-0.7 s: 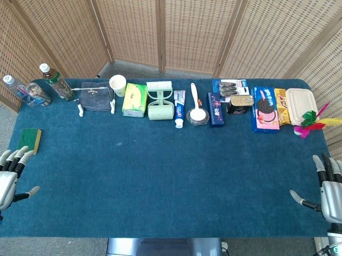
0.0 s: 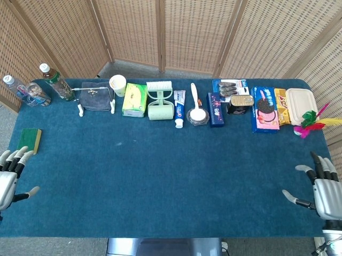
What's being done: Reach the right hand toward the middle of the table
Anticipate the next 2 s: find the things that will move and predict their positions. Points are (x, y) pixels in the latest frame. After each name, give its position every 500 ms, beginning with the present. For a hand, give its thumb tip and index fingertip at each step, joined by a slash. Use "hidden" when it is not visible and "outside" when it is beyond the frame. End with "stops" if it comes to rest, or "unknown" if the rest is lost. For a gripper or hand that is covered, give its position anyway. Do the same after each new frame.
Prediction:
right hand: (283, 190)/(296, 167) (259, 184)/(259, 180) (229, 175)/(229, 172) (211, 178)/(210, 176) (182, 198)/(180, 198)

